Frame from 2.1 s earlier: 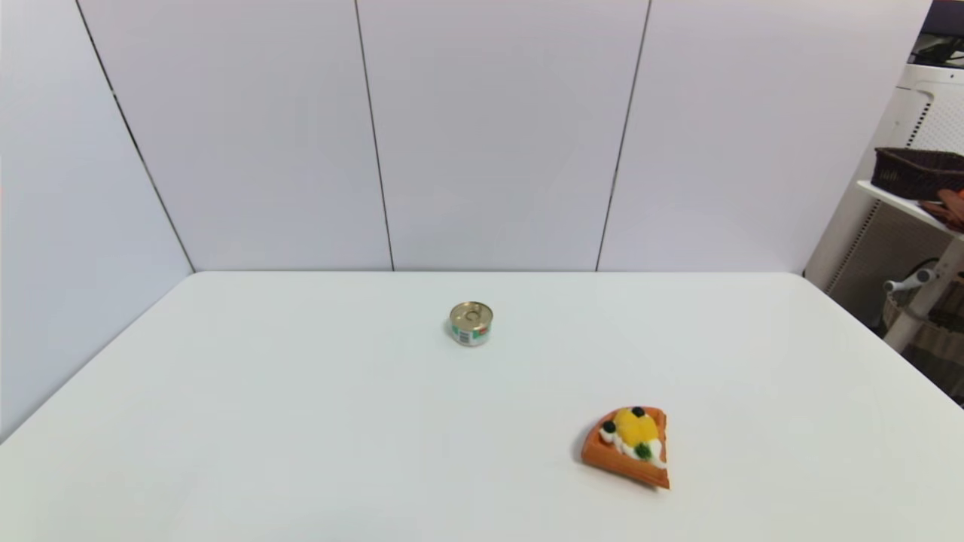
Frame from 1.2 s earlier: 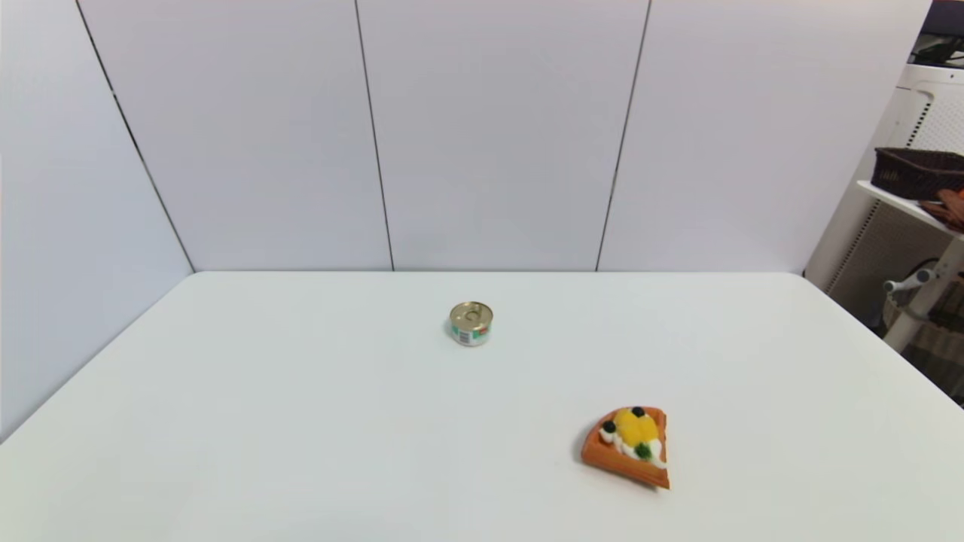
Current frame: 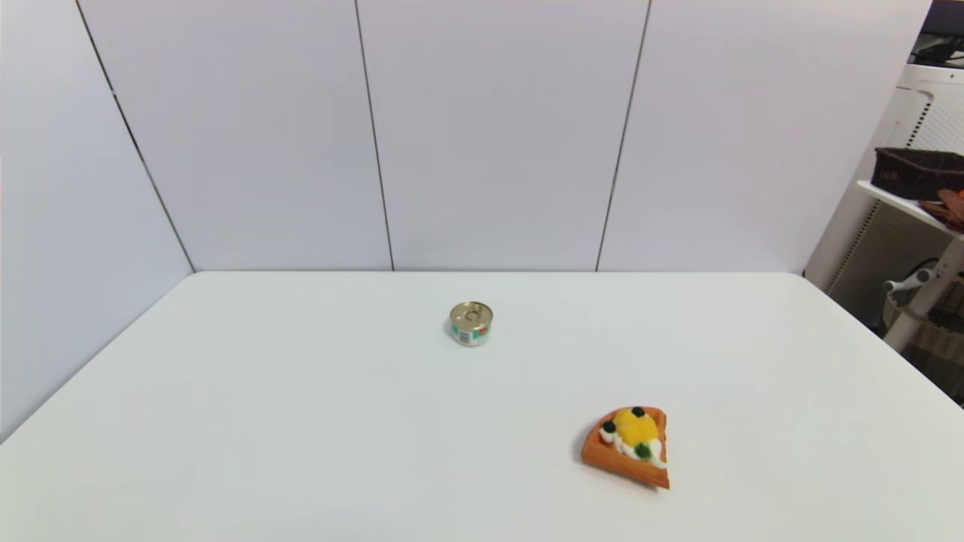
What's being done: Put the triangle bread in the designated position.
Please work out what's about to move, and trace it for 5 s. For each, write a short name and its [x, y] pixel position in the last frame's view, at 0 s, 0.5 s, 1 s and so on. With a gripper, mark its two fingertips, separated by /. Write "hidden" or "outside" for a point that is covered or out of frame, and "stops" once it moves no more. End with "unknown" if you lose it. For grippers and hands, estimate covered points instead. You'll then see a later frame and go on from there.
robot's left gripper: outside outside outside outside [21, 429]/[116, 507] [282, 323]/[327, 400] [466, 304]/[506, 377] [537, 323]/[578, 400] [588, 337]/[633, 420] [631, 357]/[693, 449] [643, 390]/[710, 486]

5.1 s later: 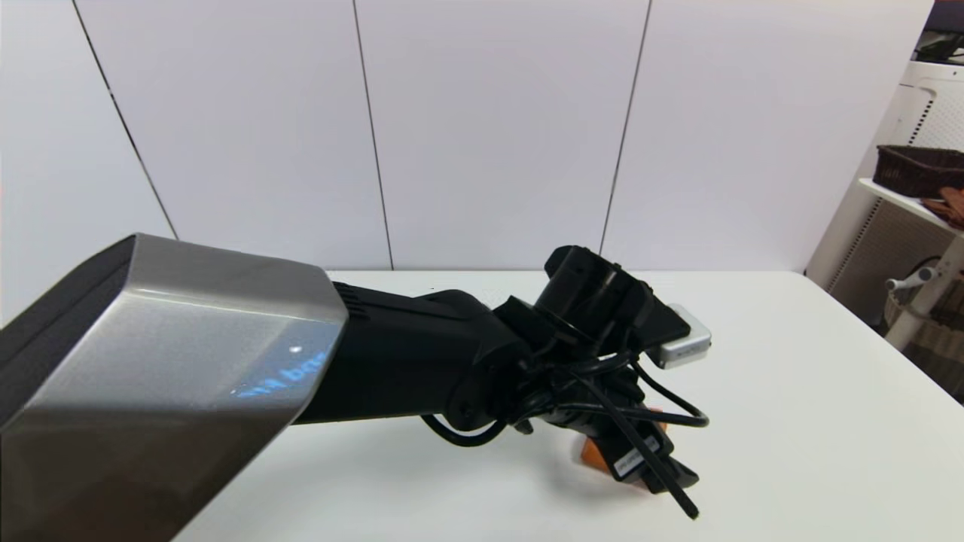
robot's left gripper: [641, 393]/[706, 486] [627, 395]/[686, 481] [623, 398]/[682, 483] [627, 400]/[688, 483] [631, 410]/[695, 496] [638, 424]/[704, 514] [634, 429]/[699, 519] [630, 427]/[694, 516] [624, 427]/[686, 515] stops

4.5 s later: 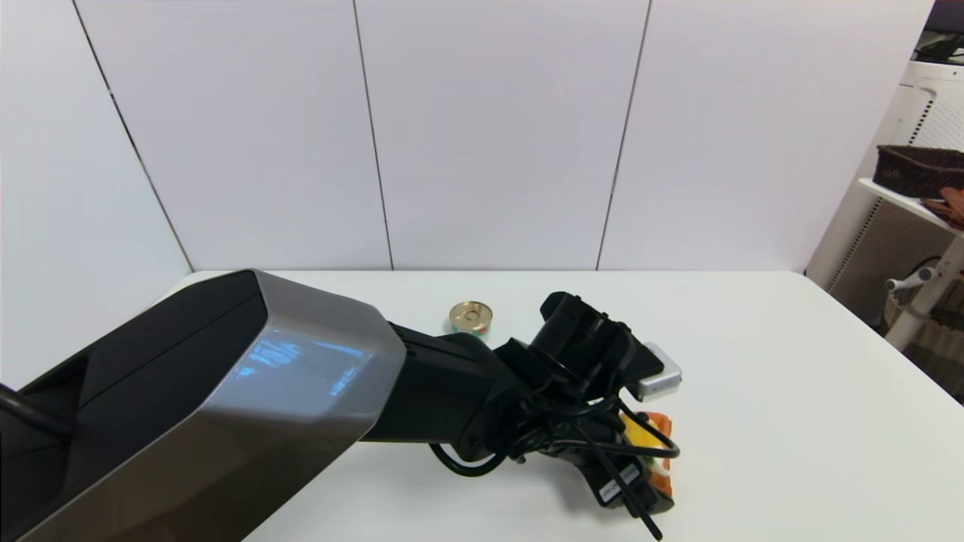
triangle bread with toppings: [636, 453] [636, 452] [636, 448] [621, 423] [547, 348] [473, 276] [435, 239] [444, 256] [455, 263] [465, 266] [470, 269]
robot's left gripper: [623, 426]/[683, 516] [623, 422]/[683, 511] [634, 436]/[670, 489] [624, 420]/[656, 466] [552, 345]/[578, 380] [465, 259]/[481, 288] [433, 230]/[444, 255] [444, 251]/[453, 275] [454, 254]/[462, 277] [469, 263]/[478, 287] [472, 261]/[480, 285]

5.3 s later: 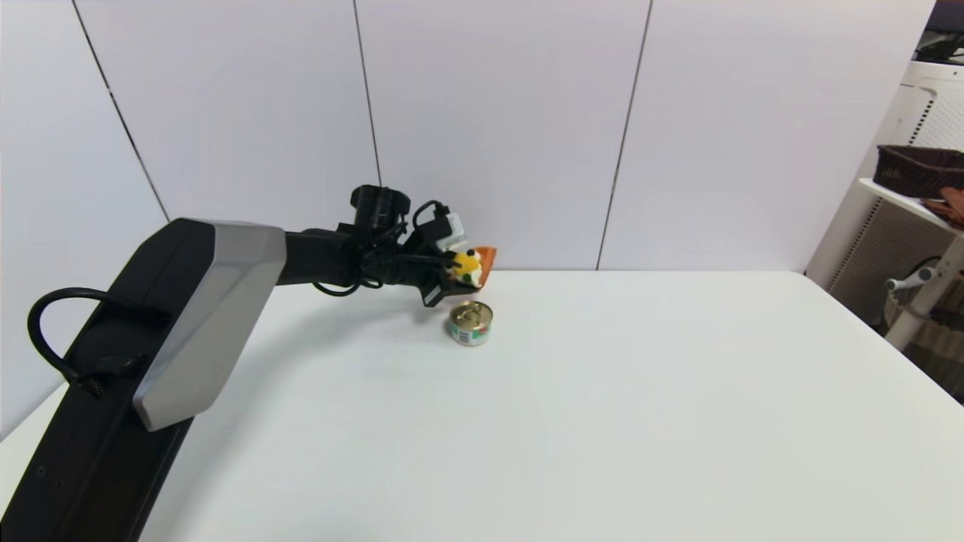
triangle bread with toppings: [470, 268] [469, 272] [468, 274] [468, 275] [467, 275] [484, 282] stops
robot's left gripper: [472, 262]/[480, 286] [471, 266]/[480, 289] [470, 268]/[479, 291] [470, 269]/[479, 292] [466, 260]/[481, 298] [461, 253]/[478, 295] [439, 224]/[459, 268] [401, 192]/[425, 243] [298, 183]/[338, 247] [76, 282]/[156, 352] outside

